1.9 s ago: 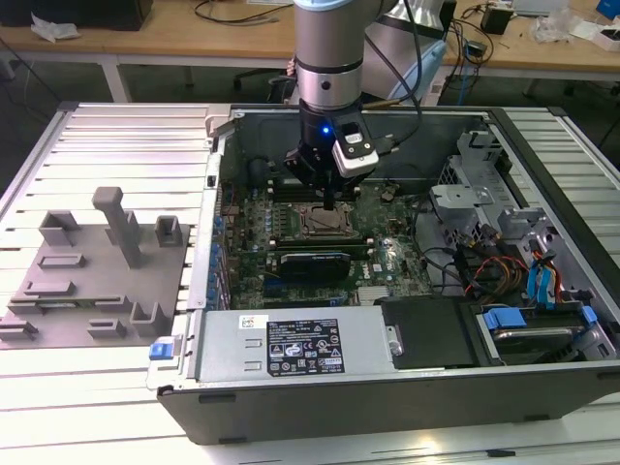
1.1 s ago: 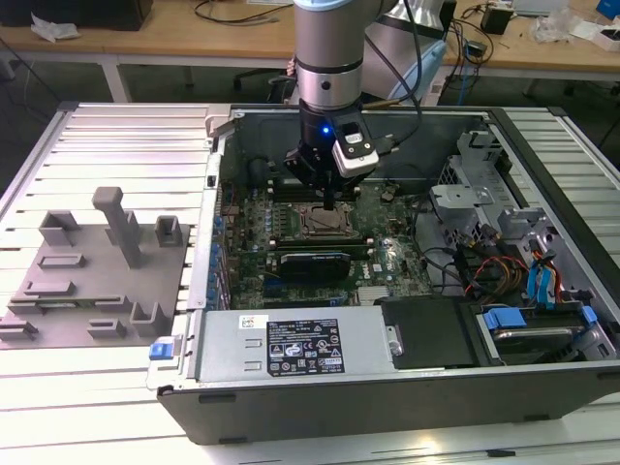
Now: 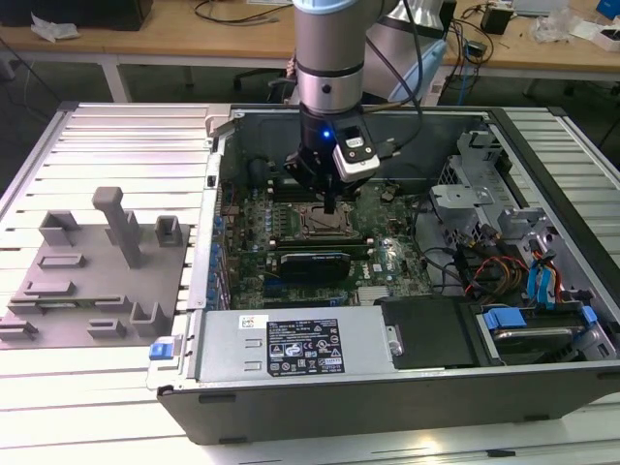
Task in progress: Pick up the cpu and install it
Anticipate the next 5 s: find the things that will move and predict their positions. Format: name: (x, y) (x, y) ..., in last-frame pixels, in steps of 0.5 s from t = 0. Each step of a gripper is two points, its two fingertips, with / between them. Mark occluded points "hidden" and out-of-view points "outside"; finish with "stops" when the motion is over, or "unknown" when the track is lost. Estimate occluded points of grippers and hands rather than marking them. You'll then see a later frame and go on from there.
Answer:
gripper: (330, 212)/(329, 212) (331, 217)/(330, 217) (331, 225)/(331, 225) (329, 228)/(328, 228) (324, 230)/(323, 230) (316, 232)/(316, 232) (312, 235)/(312, 235) (309, 238)/(308, 238) (309, 237)/(308, 237) (304, 234)/(303, 234) (301, 234)/(301, 234)

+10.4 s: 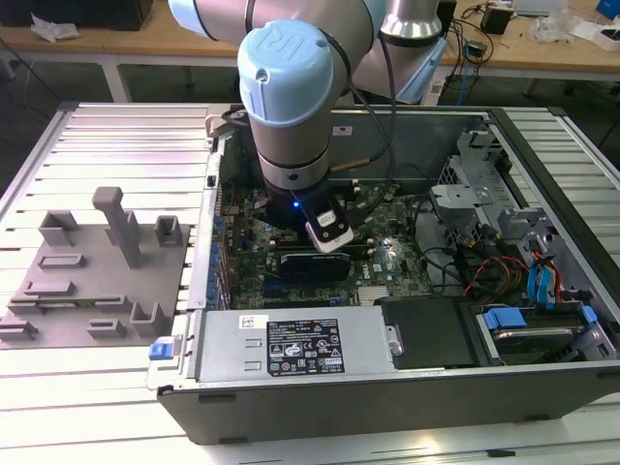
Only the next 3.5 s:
gripper: (303, 236)/(303, 236) (303, 236)/(303, 236) (300, 236)/(300, 236) (300, 235)/(300, 235) (301, 226)/(300, 226) (307, 226)/(307, 226) (322, 225)/(321, 225) (324, 217)/(324, 217)

